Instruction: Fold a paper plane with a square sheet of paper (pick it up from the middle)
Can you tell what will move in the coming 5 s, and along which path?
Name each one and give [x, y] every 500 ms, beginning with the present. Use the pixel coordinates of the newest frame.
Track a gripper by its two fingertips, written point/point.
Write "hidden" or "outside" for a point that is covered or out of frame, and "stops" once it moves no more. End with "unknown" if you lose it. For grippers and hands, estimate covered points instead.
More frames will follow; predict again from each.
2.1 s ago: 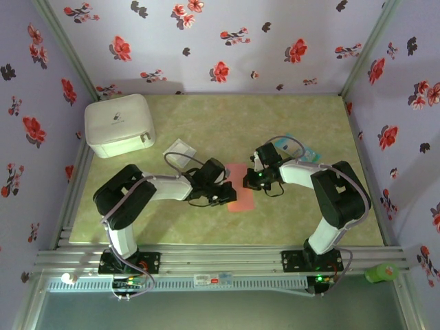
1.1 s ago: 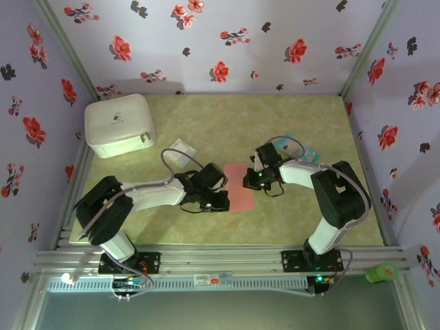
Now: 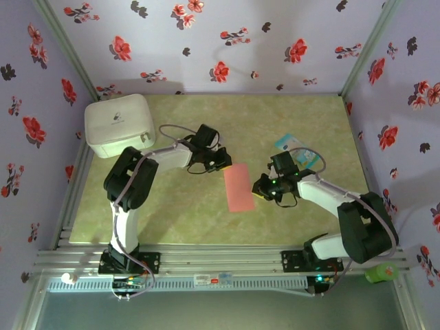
robot's left gripper: [230, 165]/[231, 164] [229, 171]/[230, 171] [229, 171]/[230, 171] [232, 167]/[234, 166] [232, 161]/[237, 159] [226, 171]/[232, 173] [239, 195]/[244, 205] [240, 199]/[245, 212] [241, 195]/[247, 207] [243, 195]/[246, 203] [244, 197]/[246, 201]
robot's right gripper: [254, 192]/[256, 193] [251, 194]/[255, 196] [248, 195]/[254, 199] [246, 185]/[250, 190] [245, 183]/[247, 186] stops

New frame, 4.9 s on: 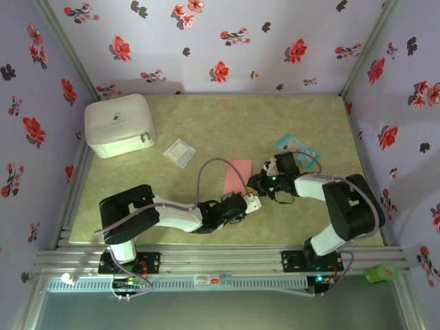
robot's left gripper: [244, 197]/[246, 201] [245, 198]/[245, 199] [245, 191]/[245, 191] [244, 191]/[245, 192] [244, 191]/[244, 191] [242, 188]/[242, 188] [240, 186]/[240, 186] [240, 186]/[240, 187] [239, 186]/[240, 186] [233, 180]/[234, 180] [231, 180]/[231, 180]
robot's right gripper: [246, 186]/[247, 188] [246, 185]/[249, 188] [260, 183]/[266, 187] [257, 194]/[257, 194] [248, 197]/[248, 197] [253, 199]/[253, 199] [252, 197]/[252, 197] [246, 193]/[246, 193] [245, 196]/[245, 196] [249, 196]/[249, 196] [249, 196]/[249, 196]

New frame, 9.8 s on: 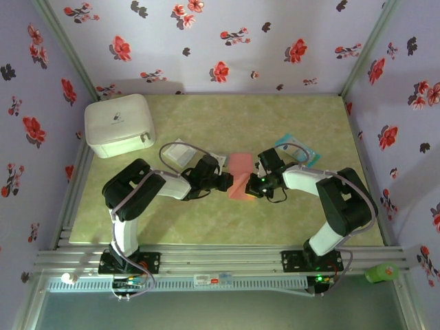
robot's right gripper: [247, 193]/[248, 193] [248, 184]/[248, 184] [238, 177]/[238, 177] [239, 181]/[240, 181] [242, 183]/[242, 183] [246, 173]/[246, 173] [252, 176]/[252, 176] [257, 175]/[257, 175] [250, 173]/[250, 173] [248, 179]/[248, 179] [249, 179]/[249, 179]

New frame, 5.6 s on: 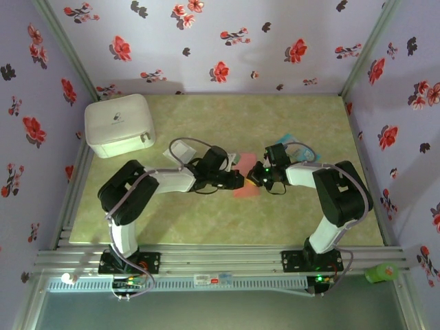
robot's left gripper: [244, 183]/[245, 183] [244, 189]/[245, 189] [241, 192]/[242, 192] [237, 195]/[238, 196] [234, 194]/[234, 194] [244, 184]/[244, 184] [243, 189]/[243, 189] [244, 193]/[244, 193] stops
robot's right gripper: [249, 179]/[249, 179] [249, 179]/[249, 179] [249, 179]/[249, 179] [249, 179]/[249, 179] [249, 179]/[249, 179] [249, 179]/[250, 179] [251, 178]/[251, 178] [245, 182]/[245, 182] [248, 184]/[248, 184] [256, 179]/[257, 179] [264, 171]/[264, 171]

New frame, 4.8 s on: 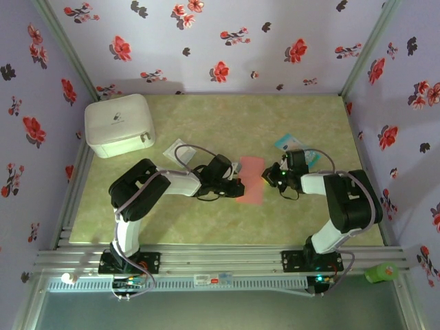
robot's left gripper: [244, 193]/[244, 193] [244, 193]/[244, 193] [243, 193]/[243, 193] [252, 187]/[253, 187] [244, 197]/[245, 197] [235, 204]/[235, 204] [248, 186]/[248, 186] [245, 192]/[245, 192] stops
robot's right gripper: [263, 176]/[263, 176] [253, 177]/[253, 177] [254, 182]/[254, 182] [255, 181]/[255, 181] [256, 182]/[256, 182] [256, 182]/[256, 182] [256, 182]/[256, 182] [257, 182]/[257, 182] [251, 187]/[251, 187] [261, 180]/[261, 180] [264, 167]/[264, 167]

